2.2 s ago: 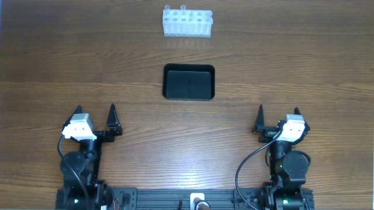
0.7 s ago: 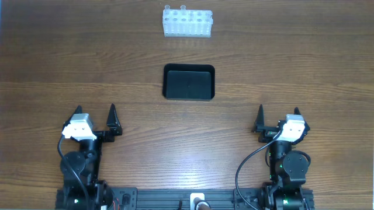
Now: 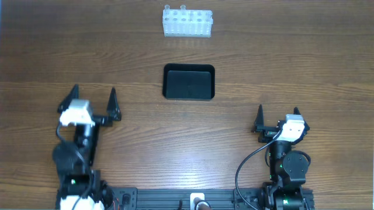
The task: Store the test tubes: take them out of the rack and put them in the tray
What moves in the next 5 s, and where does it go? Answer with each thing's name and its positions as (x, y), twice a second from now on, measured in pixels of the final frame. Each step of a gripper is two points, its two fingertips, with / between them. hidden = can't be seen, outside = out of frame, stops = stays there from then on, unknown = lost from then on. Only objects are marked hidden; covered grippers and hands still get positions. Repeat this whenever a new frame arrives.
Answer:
left gripper: (77, 85)/(113, 88) (111, 25)/(149, 27) (138, 15)/(168, 17) (149, 9)/(175, 10) (155, 7)/(174, 7) (161, 7)/(172, 7) (165, 8)/(171, 8) (165, 8)/(171, 8) (165, 8)/(171, 8) outside outside

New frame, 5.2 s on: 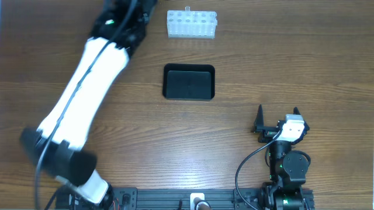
clear test tube: hidden (172, 62) (174, 73) (174, 84) (176, 86) (175, 84) (173, 84) (171, 84) stops
left gripper: outside (168, 55)/(174, 57) (171, 66)/(177, 67) (172, 74)/(177, 75) (171, 72)/(181, 73) (164, 42)/(185, 44) (151, 5)/(176, 6) (163, 5)/(185, 7) (173, 6)/(192, 8) (178, 8)/(193, 10) (181, 9)/(192, 11)

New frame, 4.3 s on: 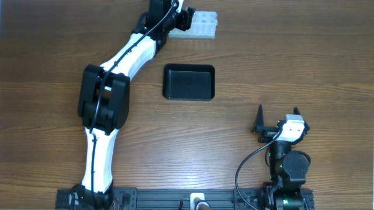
clear test tube: hidden hidden hidden hidden hidden hidden hidden (175, 72) (180, 81) (179, 82) (179, 84)
left gripper: (177, 7)/(193, 10) (180, 8)/(192, 11) (183, 10)/(191, 11) (185, 10)/(190, 12) (185, 10)/(190, 12) (177, 5)/(183, 7) (171, 20)/(177, 21) (173, 64)/(178, 65) (178, 72)/(183, 73) stops

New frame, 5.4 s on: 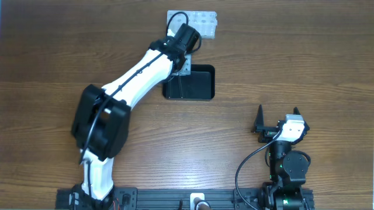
left gripper: (173, 72)/(183, 73) (88, 9)/(138, 9) (77, 52)/(119, 50) (66, 95)/(100, 92) (72, 98)/(107, 98) (84, 106)/(115, 103) (82, 106)/(112, 103) (82, 106)/(112, 103) (82, 106)/(113, 103) (81, 105)/(114, 104) (81, 105)/(115, 105)

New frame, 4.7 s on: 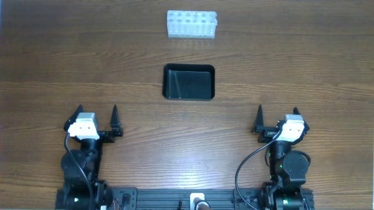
right gripper: (260, 104)/(296, 107) (262, 102)/(298, 104) (231, 65)/(270, 64) (202, 40)/(240, 37) (183, 28)/(217, 27) (179, 17)/(213, 15) (184, 16)/(212, 15) (192, 18)/(206, 17) (197, 19)/(204, 19) stops

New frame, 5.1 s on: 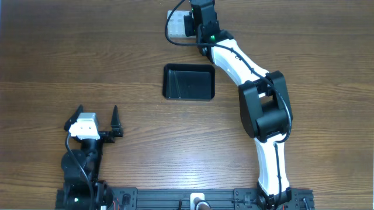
clear test tube: hidden hidden hidden (188, 69) (189, 77) (191, 84) stops
right gripper: (198, 19)/(203, 19) (198, 7)/(204, 7) (193, 22)/(200, 21) (187, 54)/(193, 54) (186, 66)/(192, 66) (187, 72)/(193, 72) (185, 71)/(196, 71) (195, 13)/(223, 12) (202, 13)/(224, 12) (205, 13)/(222, 12) (209, 14)/(220, 13)

